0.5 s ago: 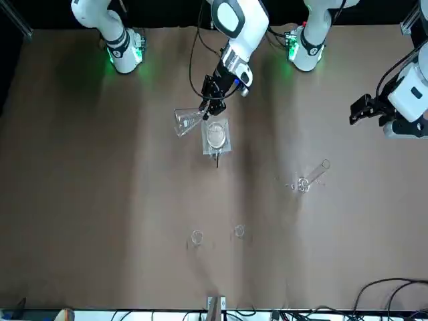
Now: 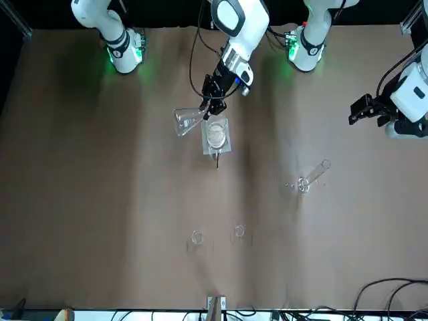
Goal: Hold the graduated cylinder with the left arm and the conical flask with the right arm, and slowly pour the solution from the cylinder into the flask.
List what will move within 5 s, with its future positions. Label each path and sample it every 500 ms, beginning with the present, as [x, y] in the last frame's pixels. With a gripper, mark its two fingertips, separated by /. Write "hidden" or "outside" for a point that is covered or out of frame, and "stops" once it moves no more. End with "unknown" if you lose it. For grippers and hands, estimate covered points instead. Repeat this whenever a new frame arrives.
clear glass conical flask: [188, 120] [175, 122] [163, 123] [147, 128] [119, 147] [100, 160] [85, 166] [79, 169] [87, 173] [96, 171] [100, 167]
left gripper: [205, 119]/[201, 109] [194, 120]/[190, 110] [183, 121]/[180, 111] [167, 125]/[164, 117] [133, 140]/[125, 144] [108, 145]/[106, 157] [89, 147]/[88, 163] [78, 151]/[78, 165] [82, 156]/[82, 169] [89, 157]/[89, 170] [92, 154]/[92, 167]

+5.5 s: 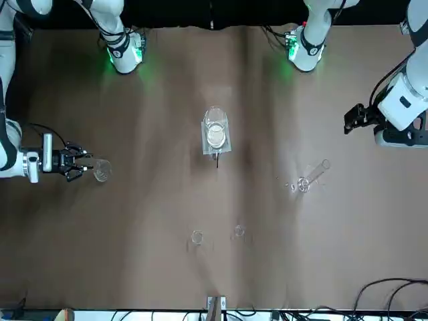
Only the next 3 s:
left gripper: [93, 156]/[93, 168] [92, 157]/[92, 169] [88, 154]/[87, 172] [71, 147]/[71, 176] [61, 143]/[57, 173] [71, 142]/[60, 170] [81, 141]/[61, 163]

